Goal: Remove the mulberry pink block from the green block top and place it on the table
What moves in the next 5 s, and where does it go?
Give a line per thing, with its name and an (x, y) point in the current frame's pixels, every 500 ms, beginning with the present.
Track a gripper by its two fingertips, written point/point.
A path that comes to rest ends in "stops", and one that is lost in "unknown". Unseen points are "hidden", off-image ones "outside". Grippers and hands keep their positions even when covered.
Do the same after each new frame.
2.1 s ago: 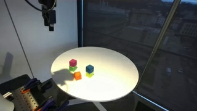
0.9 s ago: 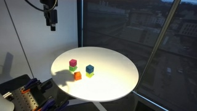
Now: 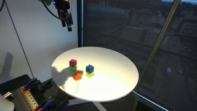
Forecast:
gripper: (70, 31)/(64, 27) (73, 38)/(67, 34) (76, 43)/(70, 39) (79, 45)/(71, 43) (78, 46)/(70, 44) (77, 48)/(70, 45) (76, 49)/(70, 46) (76, 48)/(70, 46) (76, 49)/(70, 46) (75, 51)/(69, 48) (76, 53)/(69, 50)

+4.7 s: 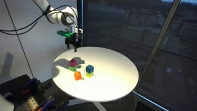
mulberry pink block: (73, 63) (73, 63) (73, 63) (73, 63) (73, 63) (73, 63) (73, 63) (73, 63) (73, 63) (75, 61) (78, 58)
gripper: (75, 52)/(69, 49) (76, 54)/(69, 51) (77, 55)/(70, 53) (76, 56)/(69, 54) (75, 57)/(68, 55) (76, 59)/(69, 57) (76, 61)/(69, 59) (76, 63)/(69, 61) (74, 64)/(70, 62) (76, 62)/(72, 61) (79, 58)/(75, 57)

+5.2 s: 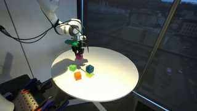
mulberry pink block: (79, 56) (83, 55) (85, 57) (86, 60) (87, 63) (87, 66) stops
gripper: (80, 57)/(76, 56) (84, 56)/(80, 54) (87, 57)/(83, 56) (87, 61)/(84, 59) (88, 62)/(84, 61) (89, 62)/(83, 60) (89, 62)/(82, 60) (88, 59)/(82, 57) (87, 54)/(80, 52) (85, 53)/(78, 50) (80, 50)/(74, 48)

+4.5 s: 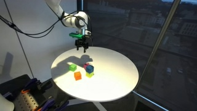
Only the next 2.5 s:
gripper: (84, 53)/(78, 50) (80, 50)/(73, 48) (75, 46)/(68, 44) (72, 43)/(66, 41) (71, 42)/(65, 39) (71, 42)/(65, 39)

